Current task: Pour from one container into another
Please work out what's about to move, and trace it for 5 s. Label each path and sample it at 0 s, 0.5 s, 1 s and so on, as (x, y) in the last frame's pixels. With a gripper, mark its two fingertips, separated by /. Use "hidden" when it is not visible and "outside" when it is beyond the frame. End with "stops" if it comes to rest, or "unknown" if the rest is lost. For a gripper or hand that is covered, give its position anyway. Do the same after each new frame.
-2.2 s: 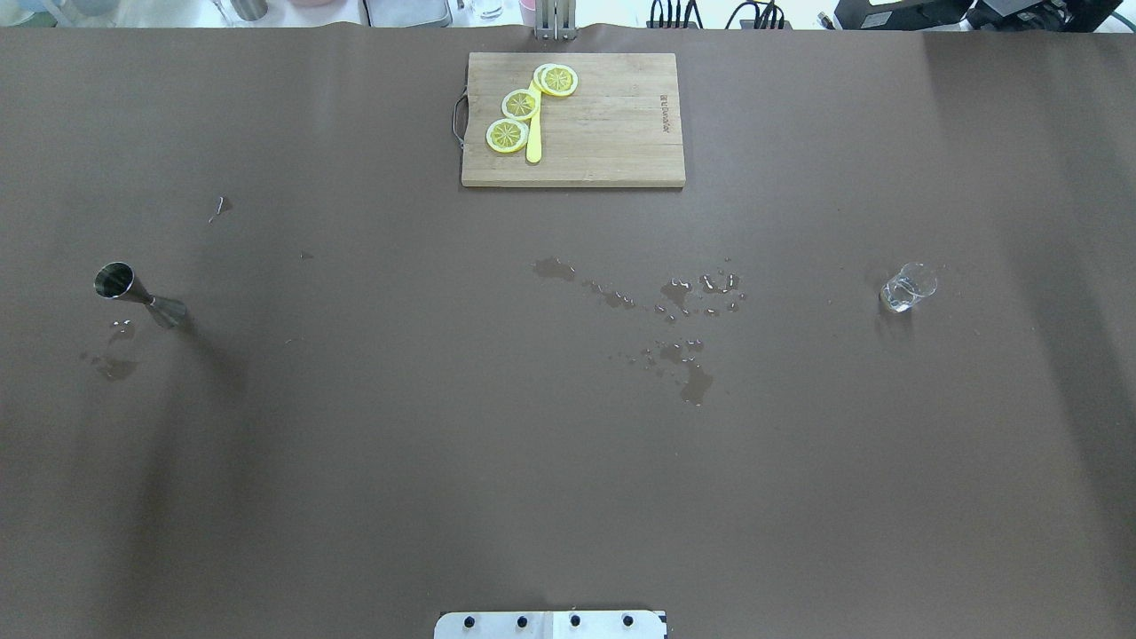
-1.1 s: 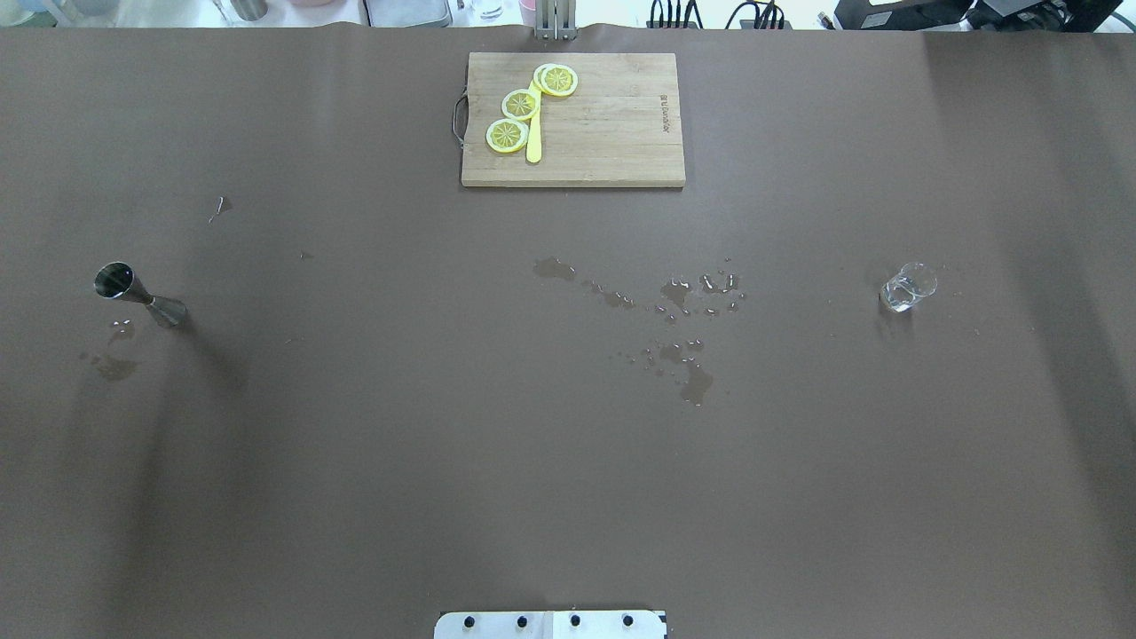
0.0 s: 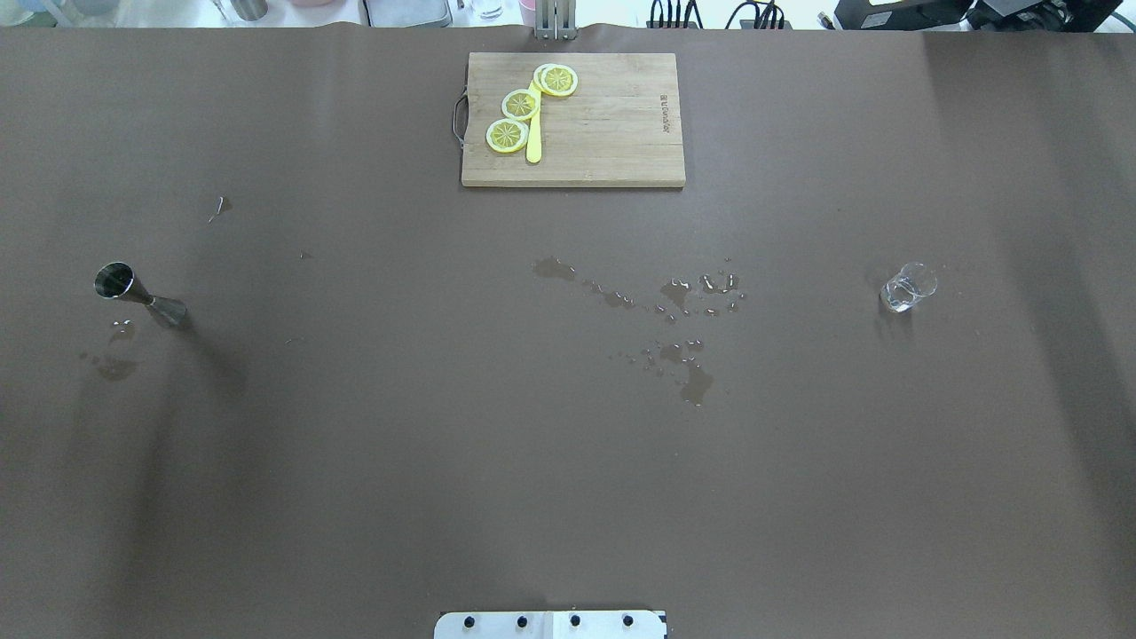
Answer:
robot's left gripper: outside outside outside outside outside outside outside outside outside (6, 244)/(84, 222) (55, 278)/(134, 252)
robot's right gripper: outside outside outside outside outside outside outside (1134, 220)/(1122, 160) (1108, 262)/(1079, 204) (1097, 266)/(1071, 210) (1081, 248)/(1071, 197)

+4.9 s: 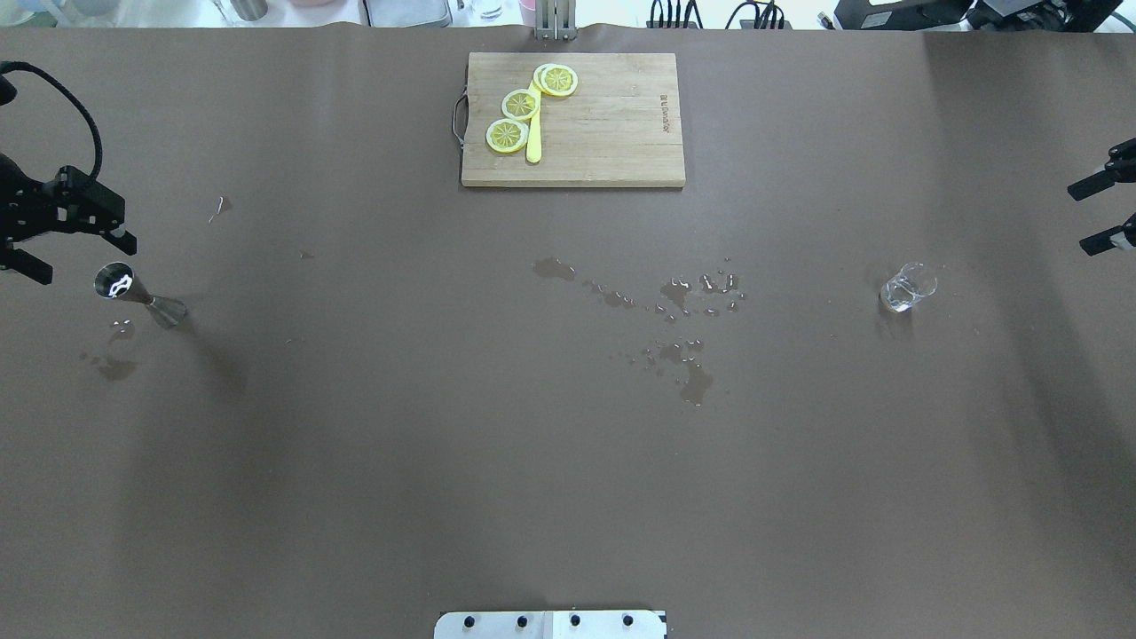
robot's left gripper: (54, 276)/(132, 250) (29, 317)/(114, 297) (12, 370)/(104, 358) (56, 394)/(147, 376) (109, 421)/(196, 397) (89, 435)/(175, 410) (58, 398)/(145, 375) (63, 377)/(144, 354) (76, 361)/(152, 342) (81, 349)/(157, 336) (100, 356)/(173, 343)
robot's right gripper: (1083, 249)/(1072, 197) (1078, 263)/(1081, 211) (1078, 303)/(1075, 240) (1064, 326)/(1055, 260) (1045, 324)/(1034, 260) (1014, 311)/(1001, 249) (994, 302)/(980, 242) (991, 302)/(978, 242) (983, 295)/(970, 236) (989, 304)/(973, 244) (999, 325)/(980, 267)

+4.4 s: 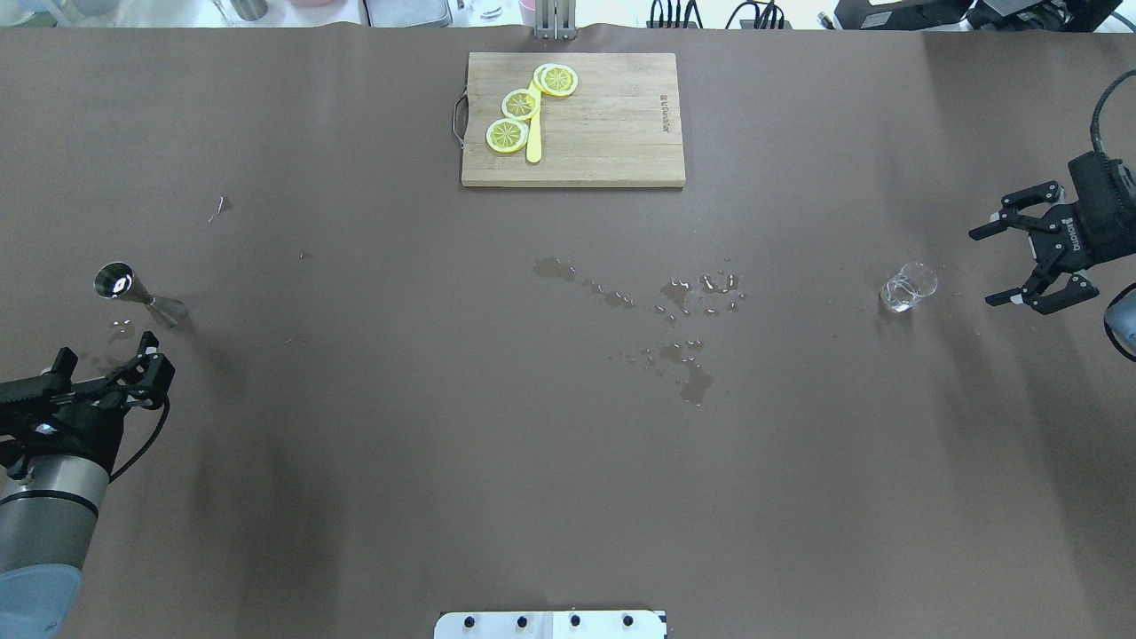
steel jigger: (138, 295) (138, 295) (138, 295) (138, 295) (138, 295) (138, 295) (138, 295) (138, 295) (141, 286) (184, 251) (239, 208)
robot's left gripper: (75, 351)/(152, 336) (99, 356)/(173, 343) (100, 344)/(169, 330) (106, 321)/(172, 304) (105, 310)/(171, 292) (116, 295)/(173, 278) (117, 291)/(166, 277) (126, 287)/(165, 275) (142, 278)/(158, 274) (150, 236)/(167, 235) (214, 197)/(231, 200)
robot's right gripper: (986, 300)/(971, 239) (1000, 323)/(981, 265) (984, 325)/(963, 268) (964, 318)/(948, 261) (952, 315)/(937, 258) (951, 317)/(935, 259) (944, 311)/(927, 253) (936, 307)/(920, 250) (928, 313)/(912, 256) (920, 322)/(903, 266) (915, 327)/(898, 273)

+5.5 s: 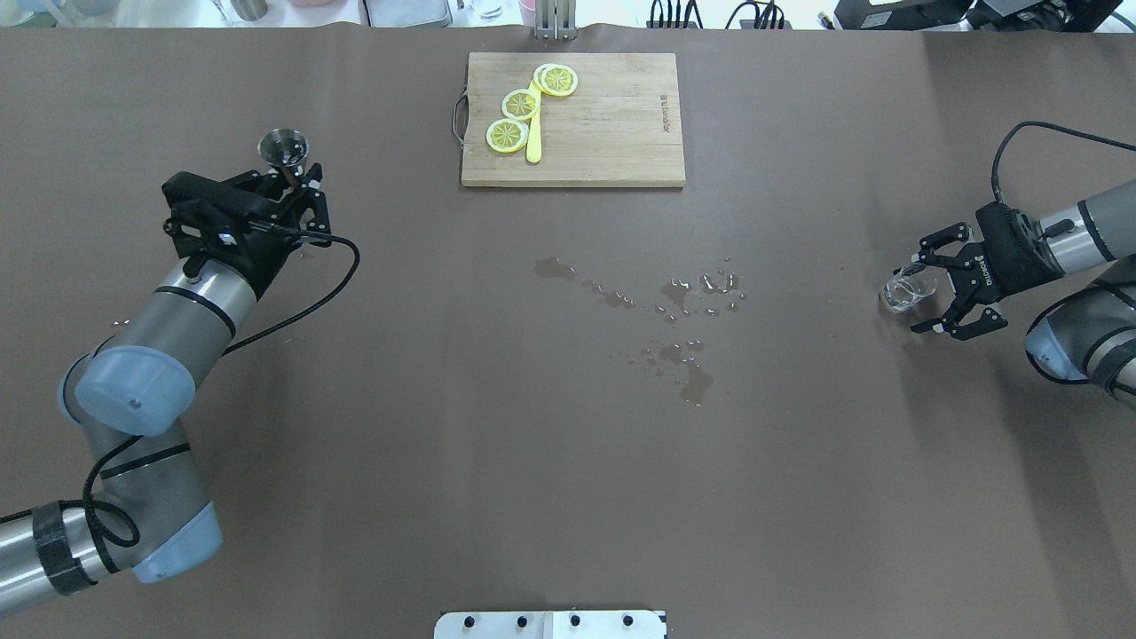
steel jigger: (293, 165) (409, 191) (519, 216) (548, 235) (575, 252) (585, 259) (608, 257) (604, 258) stops
small clear glass cup: (907, 288) (909, 291) (910, 295) (908, 296) (904, 296) (895, 291) (876, 255) (844, 207) (811, 160) (770, 155) (732, 160)
robot's left gripper: (333, 158)/(349, 165) (434, 181)/(449, 190) (525, 221)/(539, 231) (550, 233)/(563, 243) (587, 257)/(599, 269) (609, 259)/(620, 273) (624, 258)/(634, 272) (614, 259)/(625, 273) stops
robot's right gripper: (911, 328)/(896, 278) (909, 326)/(895, 281) (906, 323)/(895, 285) (904, 321)/(894, 287) (900, 315)/(891, 285) (892, 306)/(883, 275) (868, 280)/(859, 248) (825, 230)/(821, 197) (796, 186)/(797, 151) (764, 190)/(765, 152) (732, 196)/(733, 156)

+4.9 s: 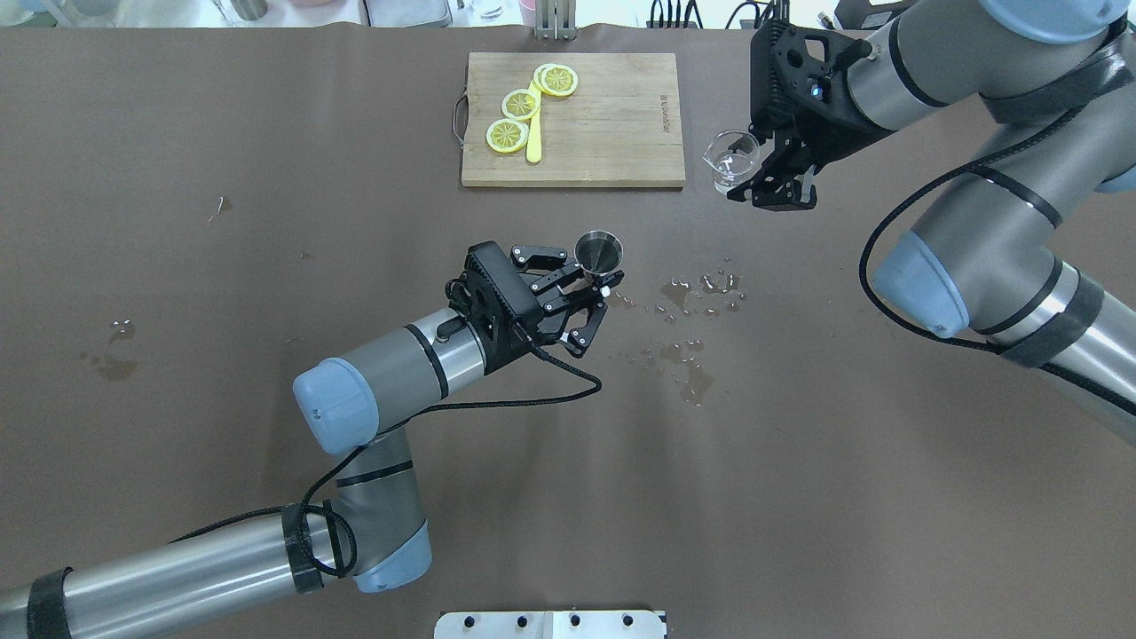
small clear glass cup: (733, 160) (727, 161) (725, 162) (714, 165) (698, 174) (683, 183) (675, 191) (676, 201) (679, 216) (682, 232) (680, 238)
robot's right gripper: (734, 196)/(734, 156) (727, 197)/(728, 157) (722, 202)/(722, 163) (706, 200)/(706, 161) (702, 205)/(696, 164) (696, 217)/(687, 177) (692, 233)/(682, 193) (699, 243)/(690, 202) (703, 265)/(694, 224) (706, 282)/(697, 241) (713, 278)/(704, 237)

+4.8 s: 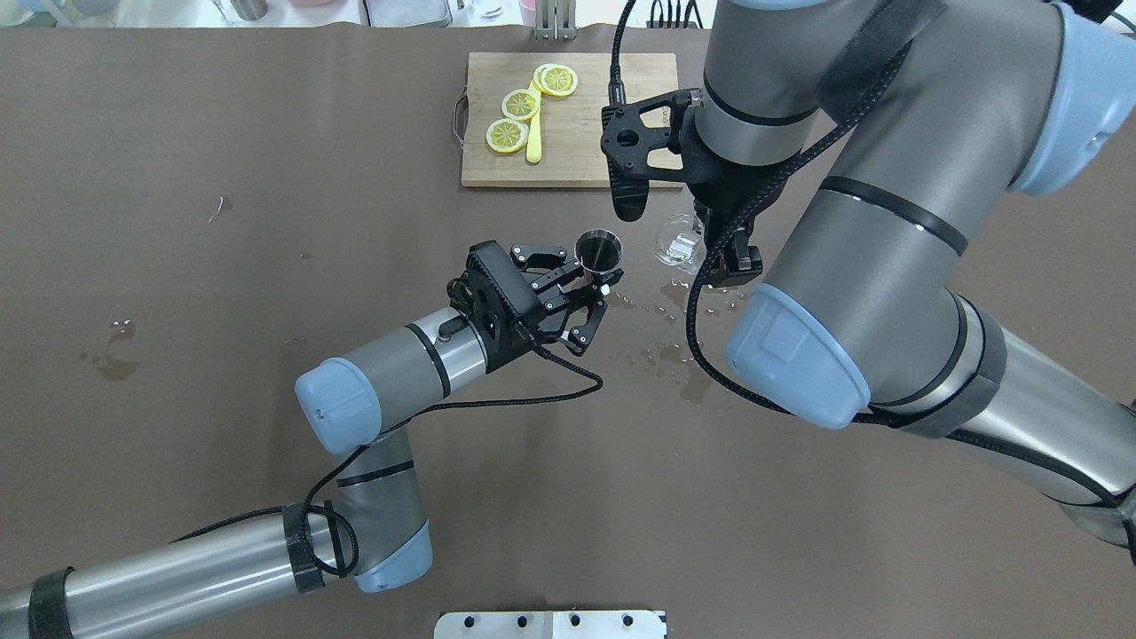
small clear glass cup: (683, 241) (675, 232) (656, 218) (645, 217) hidden hidden hidden hidden hidden hidden hidden
robot's right gripper: (711, 280)/(702, 238) (704, 268)/(697, 227) (680, 252)/(674, 213) (678, 253)/(671, 213) (684, 255)/(673, 215) (685, 262)/(671, 222) (675, 260)/(661, 221) (668, 252)/(655, 214) (657, 246)/(645, 209) stops

